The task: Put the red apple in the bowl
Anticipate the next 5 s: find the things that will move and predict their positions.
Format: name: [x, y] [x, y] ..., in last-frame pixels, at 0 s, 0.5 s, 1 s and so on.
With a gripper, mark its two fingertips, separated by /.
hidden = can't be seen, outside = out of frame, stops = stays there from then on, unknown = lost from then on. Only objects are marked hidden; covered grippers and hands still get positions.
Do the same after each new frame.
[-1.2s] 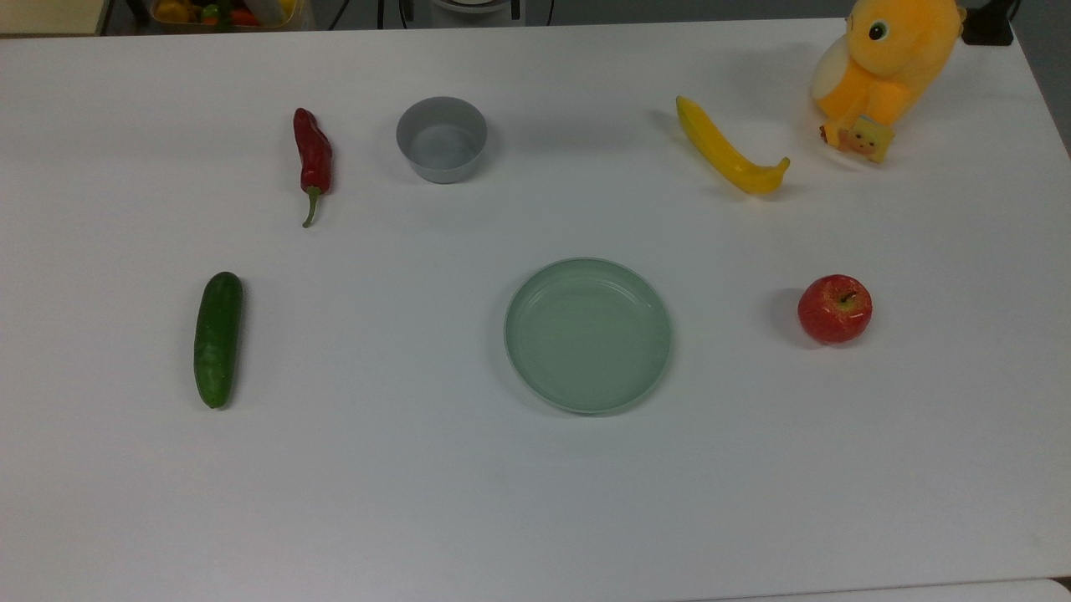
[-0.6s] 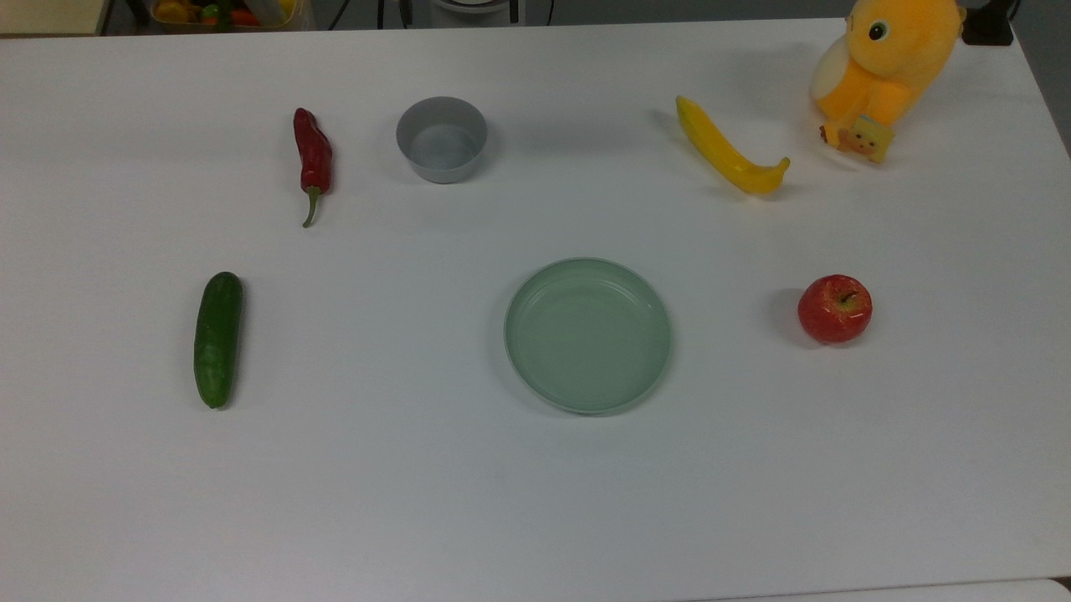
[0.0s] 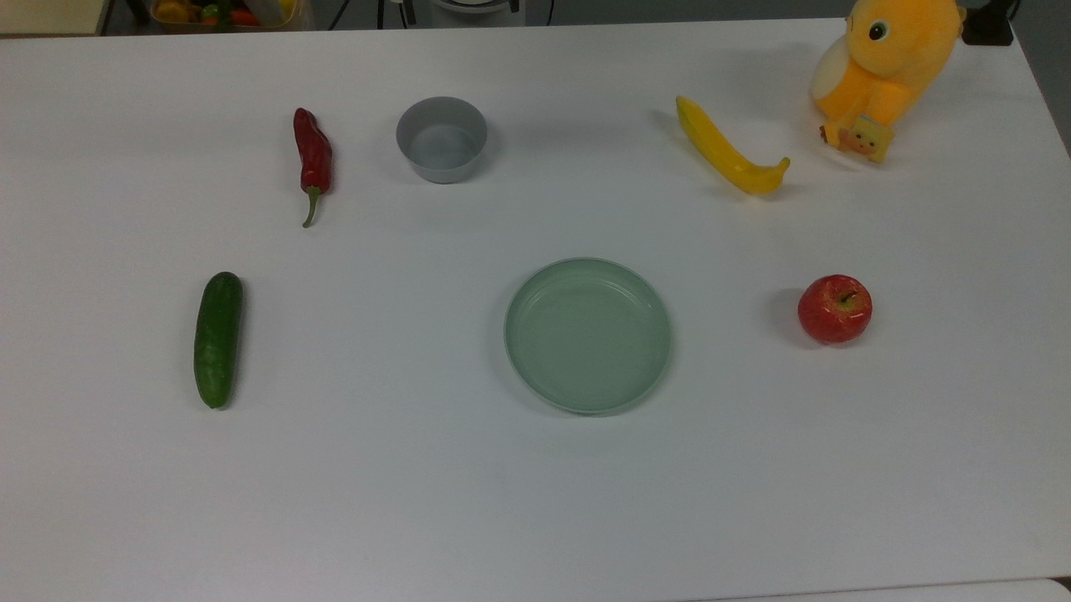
red apple: [835, 309] [835, 309] [835, 309] [835, 309] [835, 309] [835, 309] [835, 309] [838, 309] [847, 303] [827, 242] [715, 123]
gripper: [417, 17]/[510, 6] [508, 17]/outside [645, 76]/[740, 57] [745, 186]/[836, 171] [802, 259]/[885, 243] [809, 296]/[882, 278] [812, 313]/[881, 297] [819, 319]/[875, 305] [826, 319]/[875, 307] [816, 259]/[878, 252] [686, 109]/[755, 103]

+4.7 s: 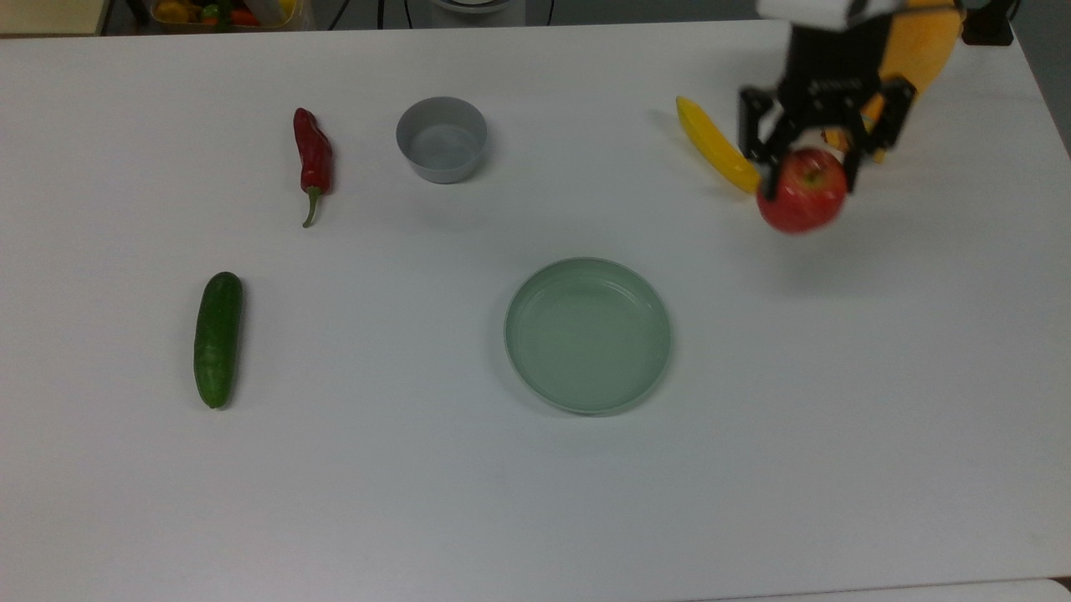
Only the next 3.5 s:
red apple: [802, 189] [638, 64] [465, 41] [433, 82] [441, 122] [443, 135] [442, 129] [442, 126]
gripper: [772, 195]/[840, 190] [597, 63]/[664, 55] [429, 50]/[489, 36] [407, 95]/[460, 82] [413, 137]/[463, 126] [414, 146]/[469, 134] [406, 135]/[475, 124] [410, 45]/[496, 40]

